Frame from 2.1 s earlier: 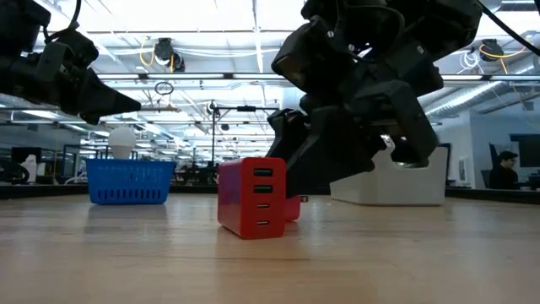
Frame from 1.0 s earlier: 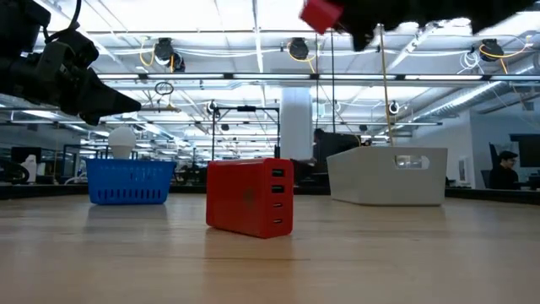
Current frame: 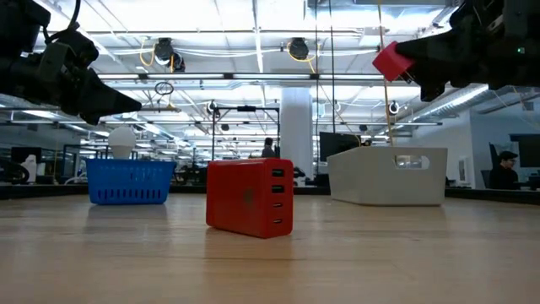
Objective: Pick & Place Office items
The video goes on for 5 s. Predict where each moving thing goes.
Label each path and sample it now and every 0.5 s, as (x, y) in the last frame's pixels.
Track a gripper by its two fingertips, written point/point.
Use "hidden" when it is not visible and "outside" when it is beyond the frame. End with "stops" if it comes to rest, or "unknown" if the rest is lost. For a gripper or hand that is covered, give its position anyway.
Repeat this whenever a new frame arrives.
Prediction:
small red plug adapter: (393, 62) (377, 87) (364, 106) hidden hidden hidden hidden hidden hidden hidden hidden
robot's right gripper: (389, 60)/(382, 70) (357, 77)/(356, 82) (359, 127)/(363, 128) (361, 159)/(365, 158) (356, 159)/(364, 157) (345, 78)/(348, 86) (373, 35)/(372, 35) (391, 57)/(391, 57) (390, 69)/(390, 69) (385, 62)/(384, 63) (349, 45)/(348, 49)

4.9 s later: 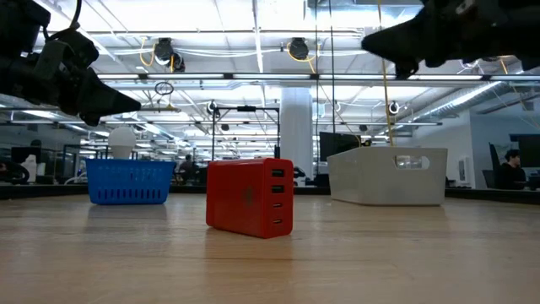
robot's right gripper: (360, 44)/(359, 46) (309, 40)/(304, 54) (253, 55)/(245, 75) (208, 82)/(189, 104) (229, 133)/(201, 139) (229, 143)/(203, 145) (235, 163)/(208, 162) (236, 163)/(210, 163) (232, 174)/(213, 170) (239, 201)/(233, 189) (238, 201)/(230, 190)

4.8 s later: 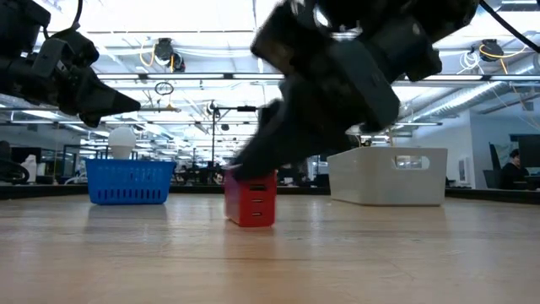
large red four-port USB charger: (251, 195) (256, 185) (277, 114) (326, 55) (395, 34) (410, 44) (394, 49) (382, 68) (383, 139) (384, 150) (385, 162)
robot's right gripper: (241, 204)/(235, 193) (238, 201)/(230, 191) (232, 158)/(226, 156) (310, 42)/(299, 55) (392, 26)/(381, 45) (413, 46)/(401, 65) (405, 30)/(394, 50) (370, 57)/(374, 68) (364, 132)/(373, 134) (364, 159)/(373, 159) (362, 158)/(371, 158)

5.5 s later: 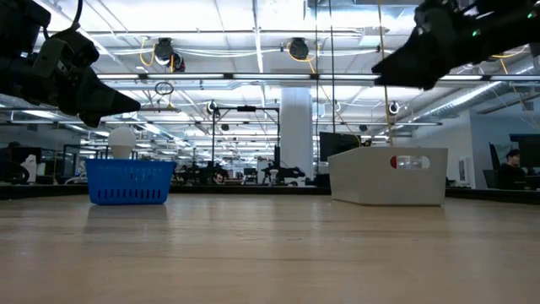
robot's left gripper: (137, 108)/(137, 108) (137, 107)/(137, 107) (137, 108)/(137, 107) (139, 109)/(138, 109) (136, 116)/(135, 116) (136, 71)/(136, 71) (144, 89)/(144, 89) (144, 69)/(144, 69) (146, 85)/(146, 85) (146, 102)/(146, 102) (146, 102)/(146, 102)
robot's right gripper: (365, 78)/(369, 88) (397, 46)/(396, 50) (403, 75)/(403, 75) (402, 88)/(402, 88) (397, 100)/(397, 100) (407, 65)/(407, 65) (404, 78)/(404, 78) (405, 77)/(405, 77) (405, 74)/(405, 74) (405, 74)/(405, 74) (404, 81)/(404, 81)

